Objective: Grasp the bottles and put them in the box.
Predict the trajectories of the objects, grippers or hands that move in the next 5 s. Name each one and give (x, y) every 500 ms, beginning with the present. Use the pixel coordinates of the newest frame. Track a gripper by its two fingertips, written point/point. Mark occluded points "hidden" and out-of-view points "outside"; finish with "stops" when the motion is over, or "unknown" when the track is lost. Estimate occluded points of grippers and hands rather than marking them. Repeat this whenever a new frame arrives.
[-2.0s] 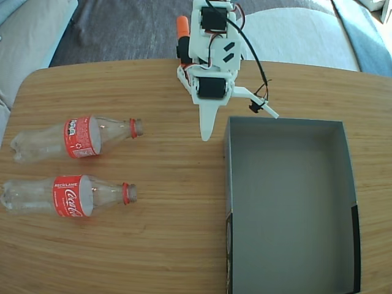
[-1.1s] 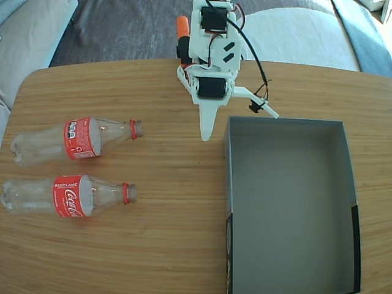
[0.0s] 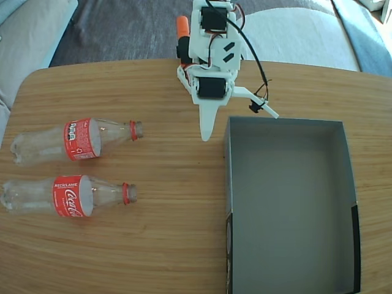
gripper: (206, 139)/(206, 139) (206, 139)/(206, 139) (206, 135)/(206, 135) (195, 148)/(195, 149) (140, 154)/(138, 163) (135, 126)/(138, 137) (145, 117)/(151, 146) (139, 129)/(134, 170) (142, 136)/(137, 177) (131, 145)/(124, 185) (120, 161)/(112, 202)

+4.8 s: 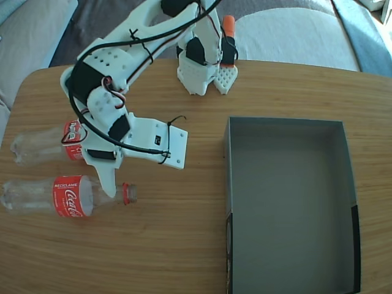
clear Coca-Cola bottle: (66, 196) (66, 196) (66, 196) (66, 196) (66, 196) (66, 193) (65, 189) (63, 182) (62, 179) (58, 183) (53, 197)
clear Coca-Cola bottle: (75, 140) (75, 140) (75, 140) (75, 139) (75, 141) (75, 140) (75, 139) (81, 126) (89, 110) (89, 111) (83, 122)
gripper: (123, 155)/(114, 195) (115, 169)/(108, 210) (120, 173)/(117, 214) (128, 172)/(126, 211) (124, 177)/(123, 216) (121, 175)/(118, 213) (120, 178)/(118, 206) (121, 179)/(119, 192) (120, 178)/(119, 190) (120, 181)/(119, 193) (122, 195)/(122, 208)

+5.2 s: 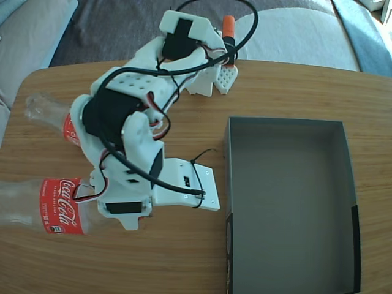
clear Coca-Cola bottle: (53, 205) (109, 223) (236, 221) (303, 219) (300, 214) (283, 209) (282, 209) (282, 208) (282, 211) (283, 215) (273, 221)
clear Coca-Cola bottle: (81, 127) (76, 133) (83, 122) (88, 112) (89, 110) (87, 113) (84, 121) (78, 130) (78, 130) (83, 122) (86, 116)
gripper: (133, 206)/(133, 220) (202, 197)/(210, 211) (277, 166)/(292, 173) (295, 149)/(309, 150) (275, 145)/(288, 146) (268, 131)/(281, 133) (276, 135)/(289, 138) (273, 134)/(285, 136) (273, 138)/(285, 140) (274, 143)/(286, 145) (266, 150)/(278, 152)

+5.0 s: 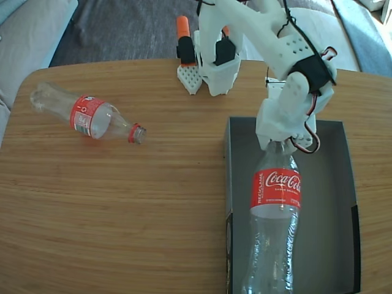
clear Coca-Cola bottle: (273, 221) (268, 222) (295, 224) (269, 222) (273, 220) (275, 220) (273, 220) (274, 220) (272, 220) (277, 220) (276, 220)
gripper: (266, 150)/(278, 152) (263, 153)/(280, 157) (266, 155)/(292, 164) (257, 164)/(279, 176) (221, 156)/(231, 170) (173, 150)/(172, 155) (142, 135)/(139, 140) (149, 123)/(134, 143) (142, 117)/(123, 137) (138, 124)/(119, 142) (140, 120)/(123, 139)

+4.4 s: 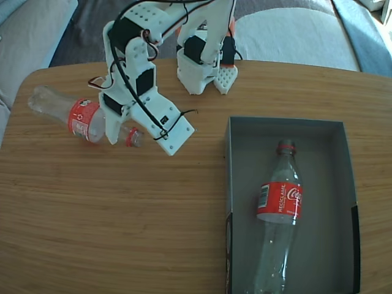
clear Coca-Cola bottle: (84, 119) (85, 117) (87, 114) (86, 116) (84, 120) (84, 119) (84, 118) (85, 118) (85, 117) (85, 115) (73, 117)
gripper: (137, 124)/(117, 142) (139, 120)/(122, 139) (137, 117)/(119, 136) (136, 120)/(119, 138) (139, 123)/(118, 146) (140, 126)/(120, 150) (135, 129)/(115, 152) (139, 131)/(120, 155) (139, 132)/(128, 146) (139, 131)/(131, 142) (132, 134)/(124, 144)

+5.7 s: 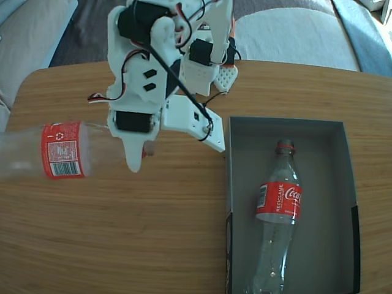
clear Coca-Cola bottle: (276, 220) (276, 220) (276, 220) (276, 220) (276, 220) (277, 220) (277, 220) (275, 220) (266, 219) stops
clear Coca-Cola bottle: (52, 151) (142, 210) (246, 204) (349, 198) (358, 203) (344, 211) (330, 216) (320, 217) (319, 221) stops
gripper: (141, 152)/(139, 167) (247, 151)/(262, 163) (323, 112)/(341, 115) (342, 122)/(359, 124) (336, 141)/(351, 144) (318, 144)/(333, 147) (313, 146)/(328, 149) (309, 144)/(334, 154) (309, 155)/(338, 169) (266, 175)/(269, 178) (228, 183)/(228, 184)

